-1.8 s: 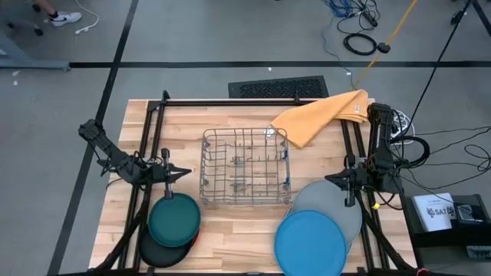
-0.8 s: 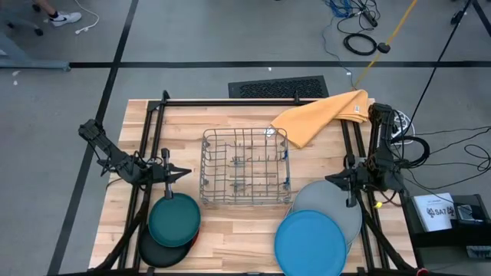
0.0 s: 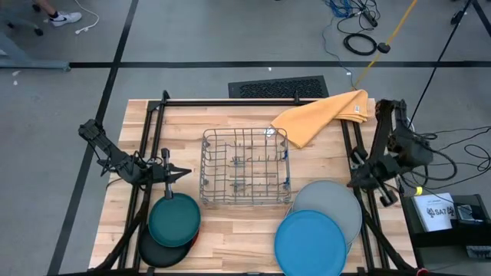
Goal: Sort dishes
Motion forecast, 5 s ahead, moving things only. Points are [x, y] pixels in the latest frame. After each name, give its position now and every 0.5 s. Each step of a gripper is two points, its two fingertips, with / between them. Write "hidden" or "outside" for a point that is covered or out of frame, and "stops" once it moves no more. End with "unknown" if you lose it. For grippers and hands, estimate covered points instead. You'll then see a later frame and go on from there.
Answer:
robot's left gripper: [192, 172]/[192, 172] [191, 172]/[191, 172] [177, 174]/[177, 174] [168, 160]/[168, 160] [167, 163]/[166, 166] [171, 158]/[168, 177] [178, 164]/[174, 184] stops
robot's right gripper: [347, 190]/[347, 190] [328, 214]/[328, 214] [309, 225]/[309, 224] [295, 219]/[295, 219] [301, 216]/[301, 214] [312, 226]/[315, 210] [309, 219]/[311, 204] [308, 217]/[310, 202] [308, 214]/[309, 205] [309, 211]/[309, 208] [308, 208]/[308, 208]

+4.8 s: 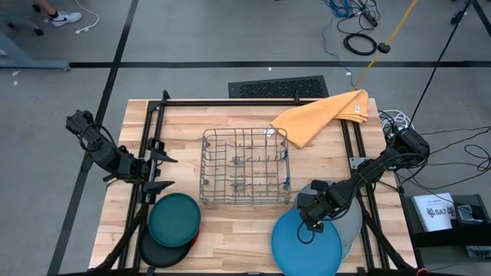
blue plate: [306, 243] [307, 240] [310, 230] [304, 213] [291, 203] [276, 191] [265, 175] [254, 159] [243, 159] [242, 169] [249, 155]
robot's left gripper: [178, 163]/[175, 183] [178, 163]/[175, 183] [178, 163]/[175, 183] [180, 162]/[178, 182] [183, 162]/[181, 181] [183, 162]/[181, 181] [183, 162]/[181, 181] [183, 162]/[181, 181] [184, 156]/[183, 176] [184, 156]/[184, 176] [184, 161]/[182, 180]
robot's right gripper: [309, 209]/[309, 208] [309, 204]/[309, 204] [315, 192]/[315, 192] [313, 182]/[313, 182] [306, 174]/[306, 174] [295, 161]/[295, 161] [289, 146]/[289, 146] [285, 136]/[285, 136] [272, 142]/[272, 142] [272, 153]/[272, 153] [274, 138]/[274, 138]

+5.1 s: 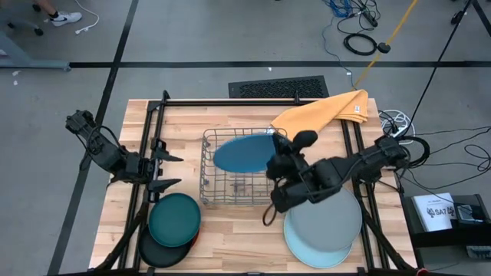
blue plate: [250, 153] [242, 145] [243, 154] [251, 151] [258, 150] [263, 154] [263, 156] [264, 159] [264, 159] [259, 148] [254, 135]
robot's left gripper: [185, 161]/[182, 181] [189, 157]/[189, 176] [187, 145]/[192, 161] [187, 145]/[192, 162] [189, 151]/[192, 169] [198, 158]/[200, 176] [222, 151]/[226, 166] [239, 146]/[242, 160] [245, 148]/[246, 150] [240, 144]/[240, 144] [232, 133]/[232, 133]
robot's right gripper: [274, 134]/[274, 134] [274, 129]/[274, 129] [276, 137]/[276, 137] [278, 135]/[278, 135] [279, 132]/[279, 132] [281, 139]/[281, 139] [281, 140]/[281, 140] [281, 141]/[281, 141] [278, 144]/[278, 144] [274, 147]/[277, 143] [272, 156]/[285, 146]

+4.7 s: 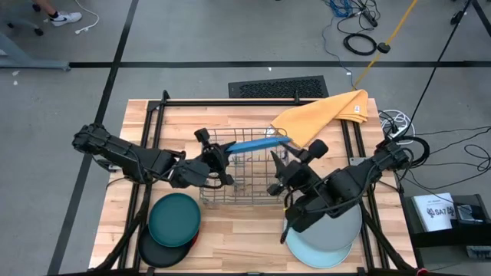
blue plate: [257, 144] [252, 130] [261, 130] [268, 130] [272, 130] [275, 130] [276, 132] [274, 135] [273, 136] [269, 141] [268, 144]
robot's left gripper: [236, 141]/[237, 142] [239, 135]/[239, 135] [245, 138]/[245, 138] [244, 136]/[245, 137] [244, 133]/[246, 134] [243, 132]/[244, 133] [242, 141]/[243, 141] [241, 145]/[242, 146] [242, 148]/[244, 149] [239, 150]/[245, 155] [224, 161]/[236, 173]
robot's right gripper: [272, 151]/[281, 143] [271, 158]/[284, 149] [269, 168]/[280, 155] [273, 160]/[285, 149] [271, 179]/[279, 166] [256, 187]/[260, 181] [251, 175]/[256, 169] [253, 168]/[254, 167] [253, 172]/[253, 172] [253, 181]/[253, 181] [255, 181]/[255, 181]

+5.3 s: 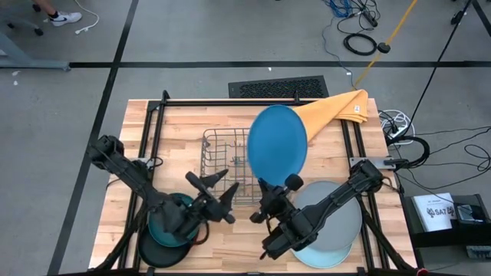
blue plate: [277, 146] [262, 148] [254, 151] [262, 166] [286, 184] [318, 208] [328, 221] stops
robot's left gripper: [228, 170]/[239, 182] [230, 165]/[239, 176] [223, 159]/[233, 170] [224, 154]/[234, 164] [234, 160]/[242, 172] [236, 159]/[242, 168] [234, 160]/[240, 169] [239, 166]/[244, 176] [241, 171]/[246, 182] stops
robot's right gripper: [260, 178]/[260, 178] [248, 190]/[248, 190] [230, 185]/[230, 185] [232, 181]/[232, 181] [249, 185]/[249, 185] [252, 172]/[252, 172] [278, 206]/[278, 206] [310, 258]/[313, 252] [317, 259]/[321, 249] [320, 251]/[320, 251] [318, 255]/[318, 255]

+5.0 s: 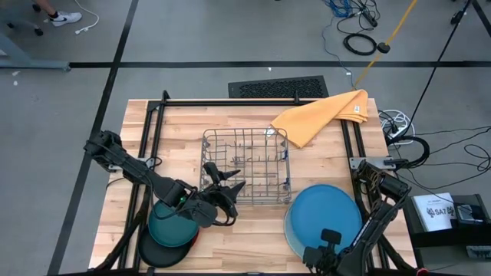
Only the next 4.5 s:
blue plate: [326, 219] [321, 219] [317, 220] [319, 226] stops
robot's left gripper: [241, 170]/[246, 181] [241, 170]/[246, 181] [241, 170]/[246, 181] [241, 170]/[246, 181] [241, 170]/[246, 181] [243, 172]/[247, 183] [243, 172]/[247, 183] [243, 172]/[247, 183] [246, 177]/[249, 189] [255, 201]/[254, 213]
robot's right gripper: [318, 255]/[318, 255] [312, 251]/[312, 251] [309, 252]/[309, 251] [314, 246]/[318, 236] [312, 262]/[314, 252] [322, 271]/[324, 261] [322, 266]/[323, 257] [321, 264]/[322, 262] stops

